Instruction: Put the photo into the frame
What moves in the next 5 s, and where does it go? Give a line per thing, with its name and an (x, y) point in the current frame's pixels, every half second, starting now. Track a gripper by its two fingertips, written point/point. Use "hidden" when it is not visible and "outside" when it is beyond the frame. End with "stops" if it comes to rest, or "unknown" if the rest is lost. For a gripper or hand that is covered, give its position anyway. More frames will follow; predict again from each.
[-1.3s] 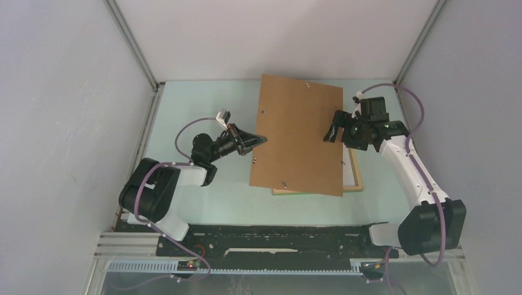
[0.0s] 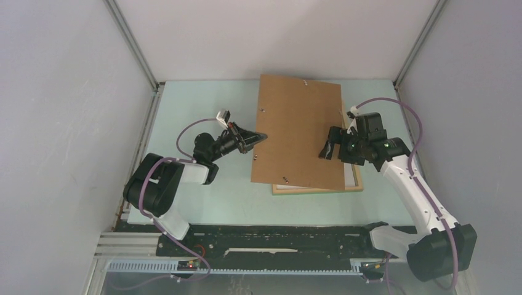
brown backing board: (299, 133) (301, 134) (302, 135) (303, 137) (306, 138) (309, 138) (310, 140) (311, 142) stops
robot's left gripper: (266, 135)/(266, 135) (267, 135)/(267, 135) (269, 134)/(269, 134) (277, 139)/(277, 139) (280, 140)/(280, 140) (283, 140)/(283, 140) (285, 142)/(285, 142) (286, 143)/(286, 143) (286, 147)/(286, 147) (283, 150)/(288, 145) (272, 153)/(287, 147)
robot's right gripper: (320, 156)/(341, 160) (327, 152)/(348, 158) (347, 143)/(366, 154) (349, 143)/(365, 156) (352, 142)/(366, 156) (350, 145)/(363, 159) (350, 145)/(362, 159) (349, 146)/(361, 159) (345, 147)/(356, 160) stops

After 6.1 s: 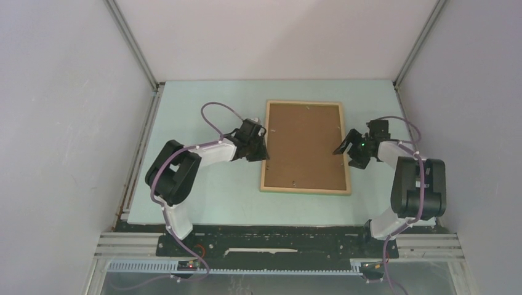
brown backing board: (305, 146) (296, 152) stops
wooden picture frame: (305, 147) (296, 152) stops
robot's left gripper: (264, 159)/(269, 158) (249, 165)/(263, 161) (252, 163)/(260, 160) stops
robot's right gripper: (333, 153)/(347, 163) (326, 168)/(342, 176) (330, 172)/(343, 177) (332, 176)/(340, 179) (333, 174)/(341, 176) (336, 173)/(338, 173) (331, 172)/(340, 175) (339, 172)/(339, 172) (333, 164)/(345, 168) (333, 137)/(344, 141) (332, 137)/(341, 139)

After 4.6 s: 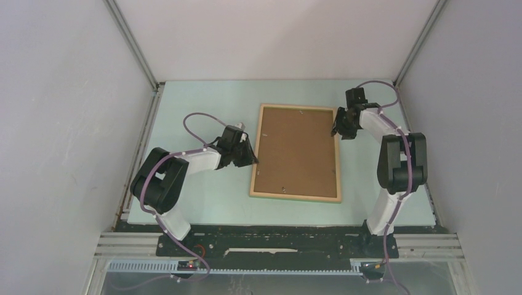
robot's left gripper: (254, 163)/(257, 162) (254, 163)/(257, 162) (254, 163)/(257, 162) (255, 163)/(257, 162) (254, 163)/(257, 162) (254, 163)/(257, 162) (254, 162)/(257, 162) (255, 163)/(258, 162) (248, 167)/(260, 163) (255, 193)/(272, 189) (273, 209)/(286, 201)
robot's right gripper: (333, 135)/(342, 138) (333, 138)/(341, 140) (334, 135)/(342, 137) (338, 135)/(338, 135) (331, 139)/(341, 143) (305, 160)/(322, 160) (282, 183)/(293, 181) (269, 178)/(275, 178) (277, 166)/(288, 168) (329, 149)/(344, 154) (336, 154)/(337, 154)

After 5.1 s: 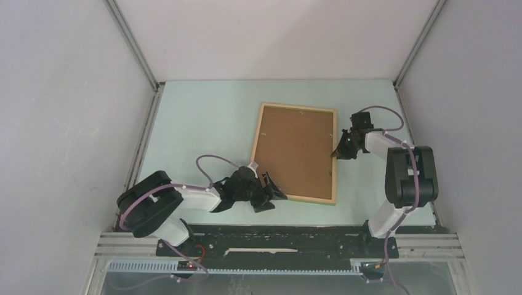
robot's left gripper: (274, 205)/(286, 196) (254, 182)/(265, 172) (256, 179)/(266, 170) (256, 179)/(266, 171) (256, 179)/(266, 171) (255, 180)/(266, 171) (247, 174)/(263, 166) (237, 170)/(254, 163) (242, 173)/(258, 166) (246, 169)/(262, 161) (239, 156)/(258, 150)
robot's right gripper: (335, 157)/(336, 157) (328, 174)/(329, 174) (311, 189)/(326, 192) (315, 188)/(327, 191) (316, 186)/(327, 188) (321, 184)/(321, 184) (317, 185)/(317, 185) (302, 187)/(318, 190) (340, 117)/(355, 127) (339, 120)/(350, 127) (347, 147)/(352, 150)

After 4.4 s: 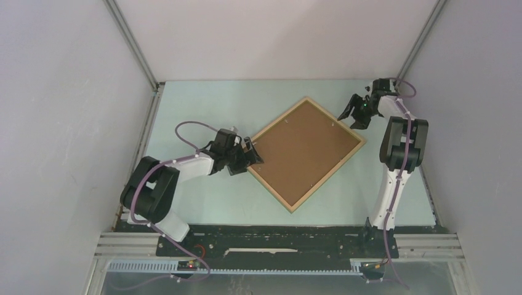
brown backing board: (301, 152) (298, 154) (295, 156) (293, 158) (293, 158) (293, 158) (292, 159) (291, 162) (290, 162) (290, 162) (288, 154)
wooden picture frame: (301, 152) (298, 154) (295, 156) (293, 158) (293, 158) (293, 158) (292, 159) (291, 162) (290, 162) (290, 162) (288, 154)
robot's left gripper: (246, 169)/(262, 161) (239, 156)/(258, 150) (234, 159)/(251, 155) (233, 164)/(248, 162) (235, 161)/(246, 158) (236, 160)/(244, 157) (237, 158)/(237, 158) (230, 166)/(240, 161) (221, 138)/(242, 134) (234, 138)/(253, 135) (238, 151)/(254, 147)
robot's right gripper: (340, 120)/(350, 127) (347, 146)/(352, 150) (345, 148)/(350, 152) (345, 148)/(350, 152) (345, 147)/(350, 152) (344, 147)/(349, 151) (343, 146)/(349, 150) (340, 145)/(348, 150) (341, 139)/(354, 146) (327, 179)/(340, 187) (324, 168)/(335, 177)

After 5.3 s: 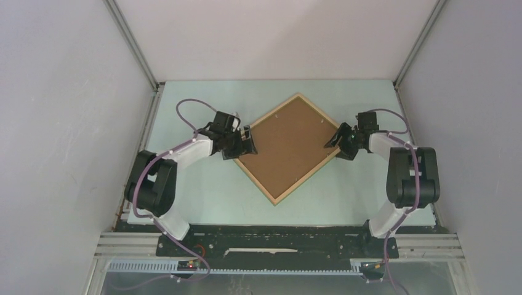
brown backing board: (286, 146) (286, 146) (292, 153) (293, 155) (292, 155) (291, 155) (293, 156) (295, 159) (292, 161) stops
wooden picture frame: (286, 146) (286, 146) (292, 153) (293, 155) (292, 155) (291, 155) (293, 157) (295, 160) stops
robot's left gripper: (238, 157)/(255, 152) (225, 137)/(241, 129) (237, 160)/(251, 156) (239, 165)/(251, 164) (239, 163)/(246, 162) (239, 162)/(245, 159) (243, 170)/(247, 167) (248, 174)/(264, 169) (248, 145)/(265, 141) (247, 149)/(263, 144) (246, 145)/(261, 139)

